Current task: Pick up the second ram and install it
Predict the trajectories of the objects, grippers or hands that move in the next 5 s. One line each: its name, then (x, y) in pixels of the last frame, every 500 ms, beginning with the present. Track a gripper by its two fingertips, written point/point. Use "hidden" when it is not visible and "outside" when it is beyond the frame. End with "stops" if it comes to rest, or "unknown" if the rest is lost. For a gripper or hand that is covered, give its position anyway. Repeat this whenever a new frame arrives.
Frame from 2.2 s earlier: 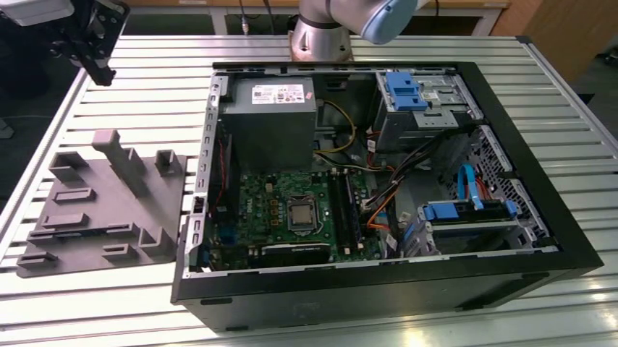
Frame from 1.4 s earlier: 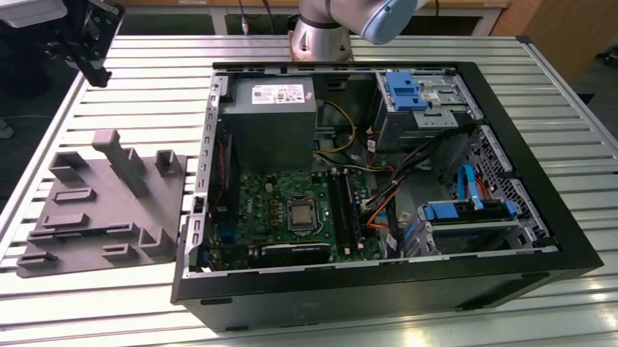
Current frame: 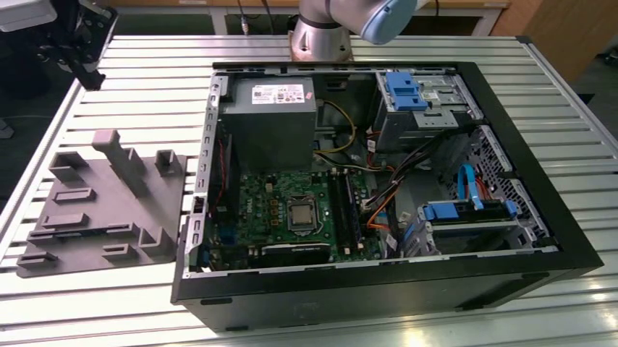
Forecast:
gripper: (96, 89)/(96, 89) (95, 91)/(94, 91) (94, 93)/(93, 93) (93, 94)/(92, 94) (92, 95)/(91, 95) (91, 97)/(90, 97) (90, 98)/(89, 98) (89, 99)/(88, 99) (87, 100)/(87, 100) stops

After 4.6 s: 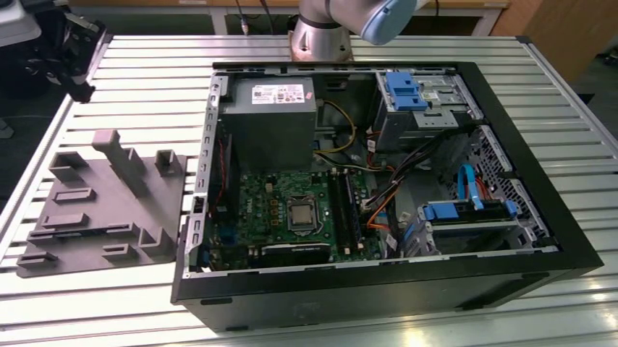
gripper: (86, 101)/(85, 101) (85, 102)/(84, 102) (83, 103)/(83, 103) (82, 105)/(82, 105) (81, 106)/(81, 106) (80, 107)/(80, 107) (79, 108)/(79, 108) (78, 109)/(78, 109) stops

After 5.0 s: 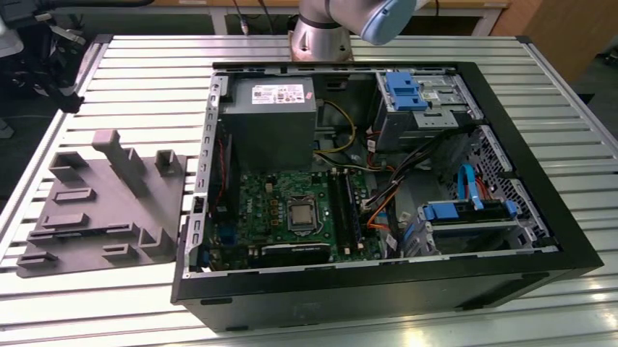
gripper: (75, 112)/(74, 112) (74, 114)/(73, 114) (73, 115)/(72, 115) (72, 116)/(71, 116) (71, 117)/(71, 117) (71, 119)/(70, 119) (70, 121)/(70, 121) (70, 122)/(70, 122) (70, 124)/(69, 124) stops

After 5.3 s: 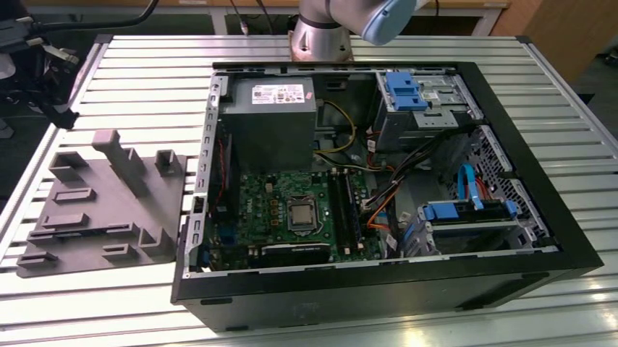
gripper: (70, 128)/(69, 128) (70, 130)/(69, 130) (70, 131)/(69, 131) (70, 133)/(69, 133) (70, 135)/(69, 135) (70, 136)/(69, 136) (70, 137)/(69, 137) (70, 139)/(69, 139) stops

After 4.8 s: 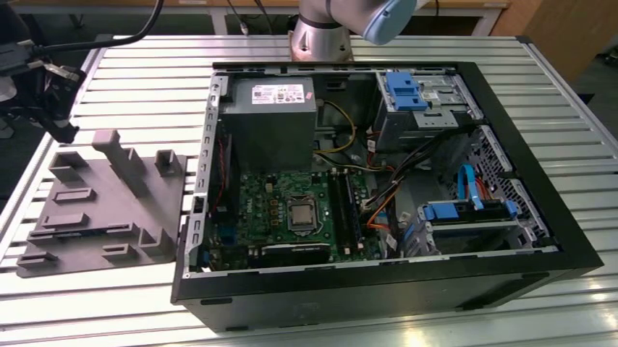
gripper: (70, 142)/(70, 142) (70, 143)/(70, 143) (70, 144)/(70, 144) (71, 145)/(70, 145) (71, 146)/(70, 146) (71, 147)/(70, 147) (71, 149)/(70, 149) (70, 151)/(70, 151) (69, 153)/(69, 153) stops

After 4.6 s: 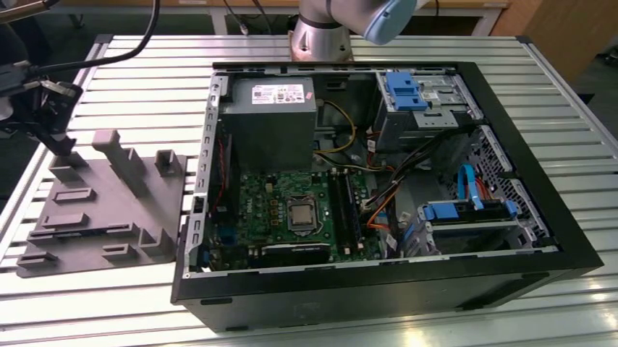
gripper: (68, 155)/(67, 155) (66, 156)/(66, 156) (65, 158)/(64, 158) (63, 159)/(63, 159) (62, 160)/(61, 160) (60, 161)/(60, 161) (59, 162)/(59, 162) (58, 163)/(57, 163) stops

